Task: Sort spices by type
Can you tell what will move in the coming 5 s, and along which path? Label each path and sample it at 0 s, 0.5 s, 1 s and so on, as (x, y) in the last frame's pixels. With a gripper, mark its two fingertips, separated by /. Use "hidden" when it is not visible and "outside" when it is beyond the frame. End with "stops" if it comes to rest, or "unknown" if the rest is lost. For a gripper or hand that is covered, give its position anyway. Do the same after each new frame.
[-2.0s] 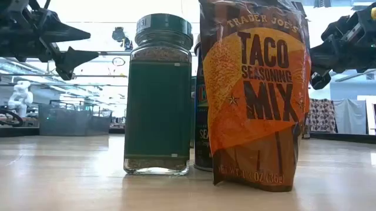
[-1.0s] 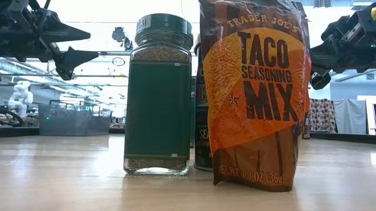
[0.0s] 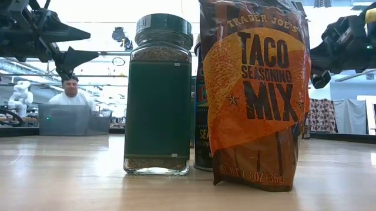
robot's left gripper: (98, 56)/(90, 38) (99, 52)/(91, 34) (95, 21)/outside outside outside (191, 12)/outside (200, 58)/(206, 47) (201, 81)/(207, 74) (194, 88)/(201, 84) (190, 100)/(196, 99) (193, 114)/(200, 113)
robot's right gripper: (287, 62)/(287, 62) (290, 30)/(290, 30) (260, 0)/(260, 0) outside outside outside outside outside stops

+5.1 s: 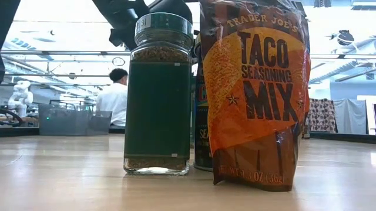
orange taco seasoning packet: hidden hidden hidden (93, 79) (89, 90) (82, 107) (78, 112) (78, 115) stops
robot's left gripper: (194, 115)/(199, 114) (192, 105)/(192, 105) (152, 65)/(152, 65) (102, 71)/(102, 71) (86, 97)/(86, 97) (83, 107)/(83, 107) (77, 110)/(77, 110) (78, 117)/(79, 117) (74, 117)/(82, 117) (73, 105)/(86, 104) (90, 69)/(100, 64)

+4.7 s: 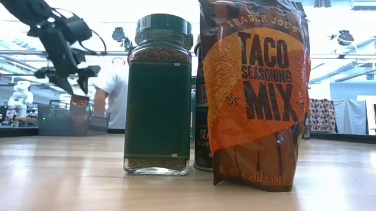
robot's left gripper: (75, 92)/(88, 91) (102, 54)/(110, 47) (138, 19)/(141, 5) outside outside outside outside outside outside outside (231, 5)/outside

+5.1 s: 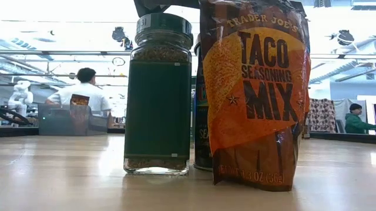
orange taco seasoning packet: (255, 94) (255, 94) (255, 94) (255, 94) (265, 85) (269, 44) hidden hidden (96, 48) (86, 77) (95, 99)
robot's left gripper: (232, 7)/outside (236, 13)/outside (225, 31)/outside (225, 25)/outside (231, 9)/(231, 8) outside outside (124, 8)/(124, 8) (82, 30)/(82, 30) (86, 65)/(86, 65) (97, 82)/(97, 82)
robot's right gripper: outside outside outside outside outside outside outside outside outside outside (226, 6)/(226, 8)

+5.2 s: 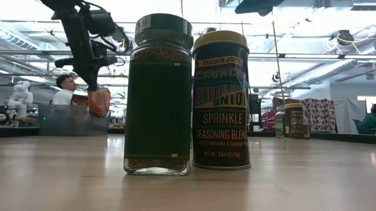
orange taco seasoning packet: (98, 107) (98, 110) (97, 110) (90, 105) (90, 111) (96, 110) (103, 108) (103, 104) (99, 106) (98, 113) (97, 114)
translucent gray plastic bin: (72, 120) (82, 120) stops
robot's left gripper: (95, 89)/(95, 89) (94, 93)/(94, 93) (89, 93)/(89, 93) (90, 88)/(90, 88) (90, 93)/(90, 93) (95, 92)/(95, 92) (102, 92)/(102, 92) (101, 88)/(101, 88) (99, 89)/(99, 89) (98, 95)/(98, 95) (99, 94)/(100, 94)
robot's right gripper: (237, 10)/(237, 11) (233, 8)/(232, 10) (226, 10)/(226, 12) (221, 10)/(221, 12) (221, 11)/(221, 13) (224, 17)/(224, 18) (224, 17)/(224, 18) (227, 21)/(227, 23) (226, 18)/(226, 19) (228, 15)/(227, 17) (229, 17)/(229, 19)

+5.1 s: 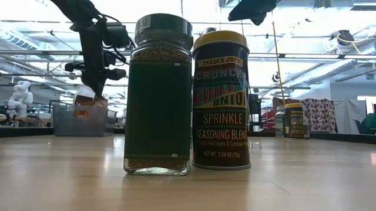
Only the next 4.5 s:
robot's left gripper: (99, 94)/(101, 94) (101, 87)/(110, 87) (103, 92)/(111, 93) (101, 104)/(109, 105) (115, 88)/(122, 86) (99, 96)/(103, 95) (76, 108)/(76, 108) (68, 107)/(68, 107) (72, 99)/(72, 99) (139, 58)/(139, 58)
robot's right gripper: (229, 17)/(229, 19) (229, 17)/(229, 19) (228, 15)/(227, 17) (229, 18)/(229, 19) (230, 19)/(229, 20) (226, 17)/(226, 19) (226, 17)/(226, 19) (226, 17)/(226, 19) (228, 20)/(228, 21) (234, 35)/(235, 36)

